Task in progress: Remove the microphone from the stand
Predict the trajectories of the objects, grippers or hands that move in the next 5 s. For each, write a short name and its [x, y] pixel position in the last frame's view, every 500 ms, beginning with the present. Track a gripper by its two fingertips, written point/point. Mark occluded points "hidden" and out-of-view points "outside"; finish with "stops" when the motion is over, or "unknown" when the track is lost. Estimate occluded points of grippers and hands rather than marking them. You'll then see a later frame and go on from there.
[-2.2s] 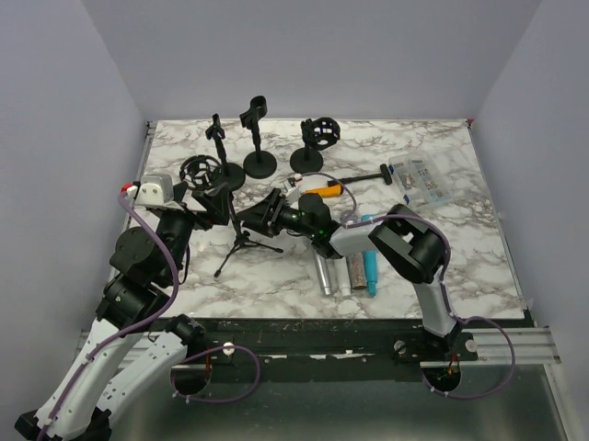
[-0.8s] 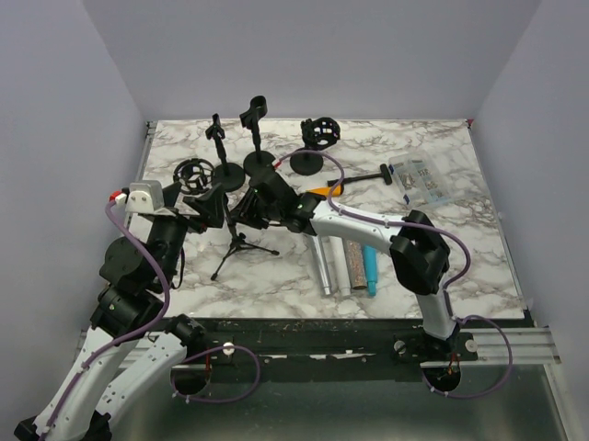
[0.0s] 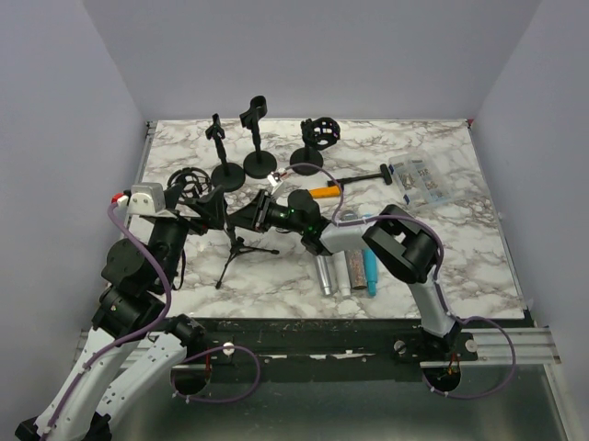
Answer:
robot's right gripper: [226, 221]/[229, 223] [228, 219]/[247, 224] [235, 213]/[260, 223] [228, 209]/[249, 220] [232, 224]/[236, 227] [228, 220]/[229, 223] [226, 212]/[245, 224] [236, 219]/[254, 228] [227, 225]/[244, 231] [233, 227]/[236, 229] [232, 221]/[233, 223]

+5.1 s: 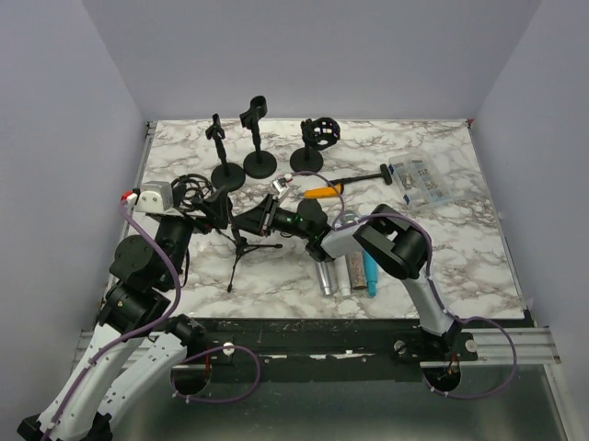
black tripod microphone stand with shock mount: [226, 232] [226, 232] [226, 232] [226, 232] [226, 232] [226, 233] [226, 237] [227, 238] [214, 226] [194, 200] [174, 174]
robot's left gripper: [187, 183]/[226, 186] [189, 183]/[228, 185] [194, 182]/[232, 185] [200, 184]/[238, 186] [204, 190]/[240, 189] [212, 209]/[245, 207] [222, 243]/[252, 237] [218, 230]/[239, 222] [209, 210]/[218, 205] [157, 170]/[164, 163] [152, 143]/[160, 137]
robot's right gripper: [232, 221]/[233, 223] [238, 211]/[255, 219] [239, 219]/[248, 224] [241, 227]/[254, 234] [250, 209]/[265, 214] [273, 217]/[292, 219] [287, 219]/[310, 216] [303, 223]/[327, 219] [307, 224]/[332, 219] [314, 225]/[341, 220] [325, 225]/[352, 223]

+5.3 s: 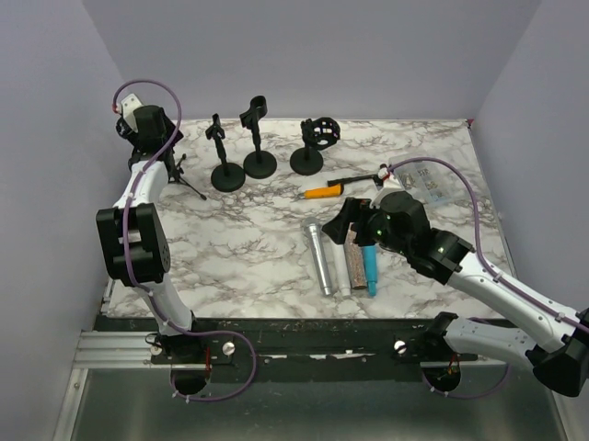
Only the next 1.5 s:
robot's left gripper: [152, 142]/[168, 129] [148, 155]/[169, 130] [201, 182]/[230, 172] [160, 214]/[199, 232]
robot's right gripper: [325, 226]/[352, 225] [327, 224]/[356, 223] [363, 204]/[396, 206] [424, 191]/[458, 197]

